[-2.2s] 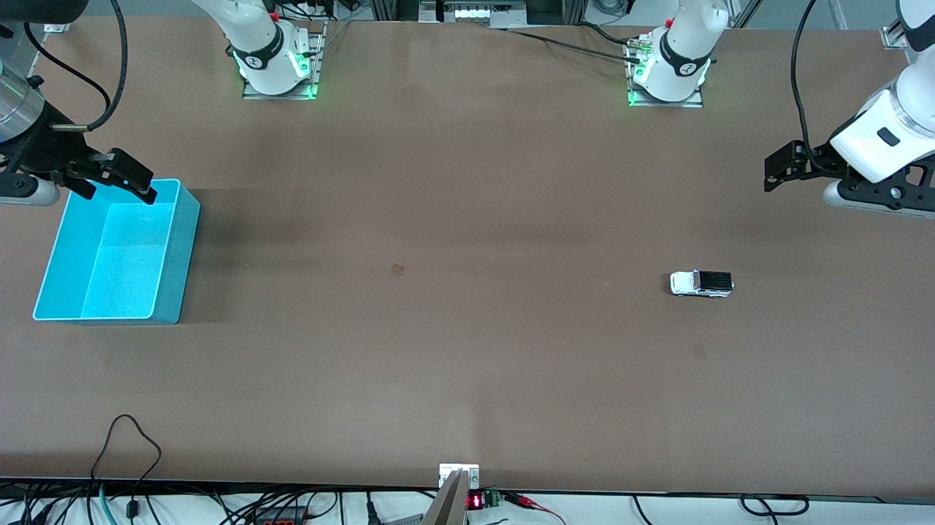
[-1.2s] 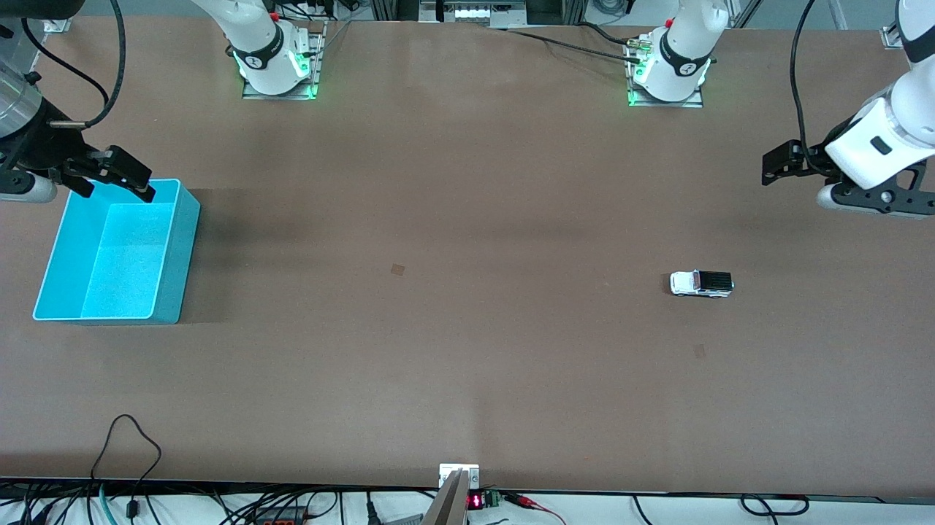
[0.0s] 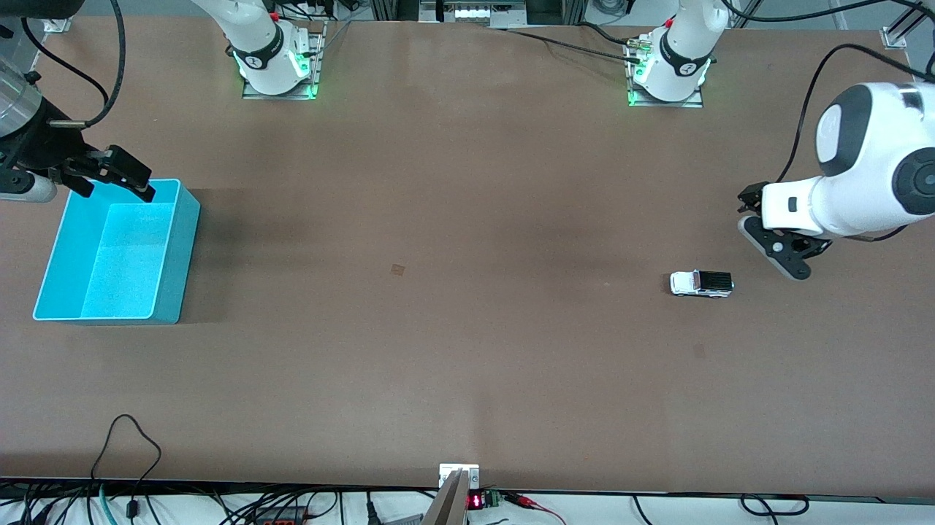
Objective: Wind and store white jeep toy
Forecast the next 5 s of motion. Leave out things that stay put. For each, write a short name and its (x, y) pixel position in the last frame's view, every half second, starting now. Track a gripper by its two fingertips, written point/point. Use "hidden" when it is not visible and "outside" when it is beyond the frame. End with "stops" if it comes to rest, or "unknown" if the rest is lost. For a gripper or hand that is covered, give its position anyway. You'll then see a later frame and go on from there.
white jeep toy: (701, 283) (701, 283) (701, 283) (701, 283) (707, 283) (732, 283) (751, 283) (762, 283) (760, 283) (747, 283) (709, 282)
robot's left gripper: (744, 209)/(779, 242) (732, 243)/(747, 282) (713, 259)/(721, 296) (708, 267)/(713, 296) (708, 273)/(711, 292) (723, 272)/(726, 291) (764, 272)/(767, 292) (773, 272)/(776, 292) (773, 271)/(777, 292) (776, 258)/(779, 296) (780, 246)/(789, 286)

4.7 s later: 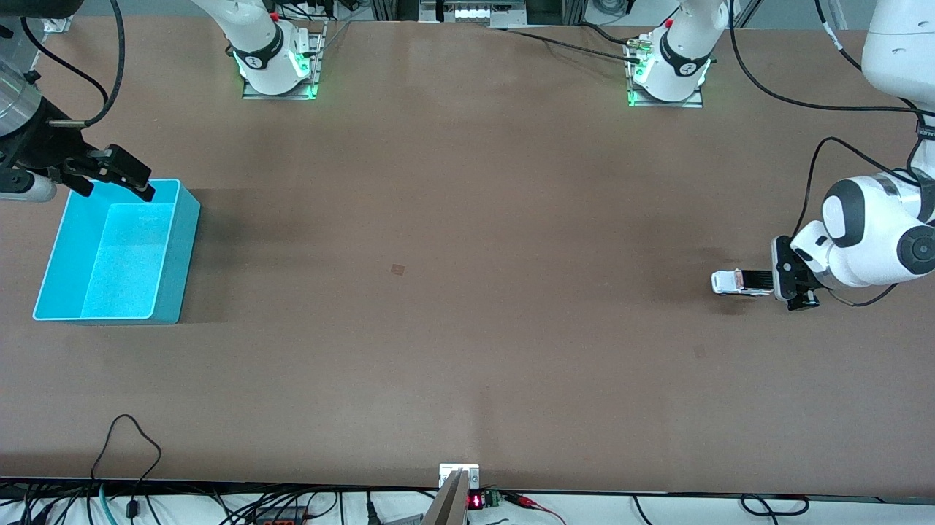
white jeep toy: (742, 283) (691, 281) (639, 279) (581, 277) (522, 276) (468, 274) (443, 272) (431, 272) (419, 271) stops
robot's left gripper: (776, 256)/(780, 294) (782, 242)/(793, 282) (769, 220)/(800, 256) (758, 218)/(814, 227) (785, 190)/(843, 193) (774, 179)/(833, 184) stops
robot's right gripper: (93, 192)/(149, 196) (92, 191)/(149, 196) (91, 190)/(147, 195) (91, 190)/(147, 195) (91, 190)/(148, 195) (91, 190)/(148, 195) (91, 190)/(148, 195) (105, 191)/(160, 195) (155, 206)/(209, 200) (266, 230)/(311, 205) (347, 252)/(378, 219)

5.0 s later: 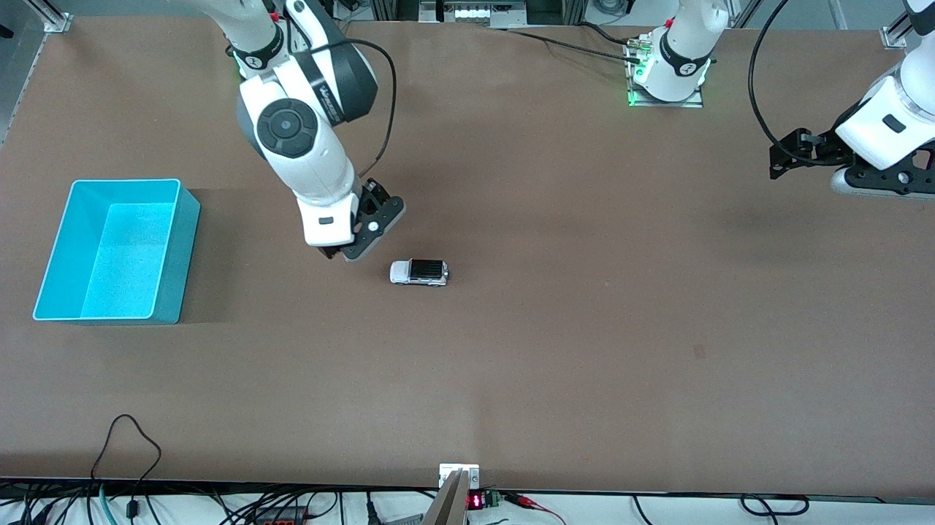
white jeep toy: (419, 271) (419, 271) (419, 271) (419, 271) (420, 273) (410, 272) (356, 268) (278, 262) (195, 253) (165, 244) (136, 235)
robot's right gripper: (344, 250)/(376, 217) (393, 267)/(413, 231) (410, 282)/(422, 246) (412, 287)/(422, 253) (416, 283)/(422, 263) (412, 282)/(419, 262) (341, 269)/(359, 252) (260, 254)/(285, 245) (171, 251)/(198, 250) (104, 238)/(131, 239) (94, 224)/(118, 226)

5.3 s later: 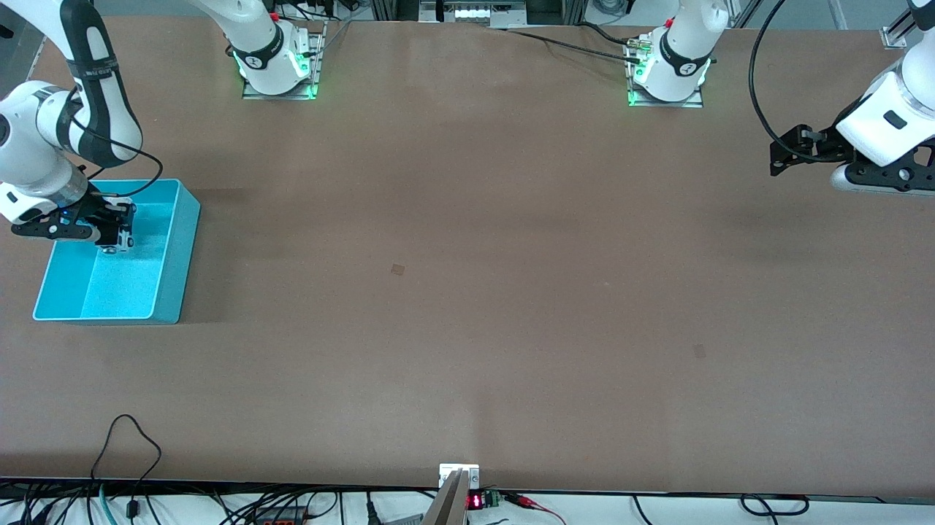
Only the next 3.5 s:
white jeep toy: (117, 229) (138, 230) (147, 234) stops
robot's right gripper: (101, 225)/(125, 227) (126, 228)/(147, 229) (131, 233)/(156, 234) (104, 247)/(146, 243) (81, 255)/(125, 245) (87, 246)/(135, 237) (97, 212)/(150, 206) (93, 163)/(151, 160)

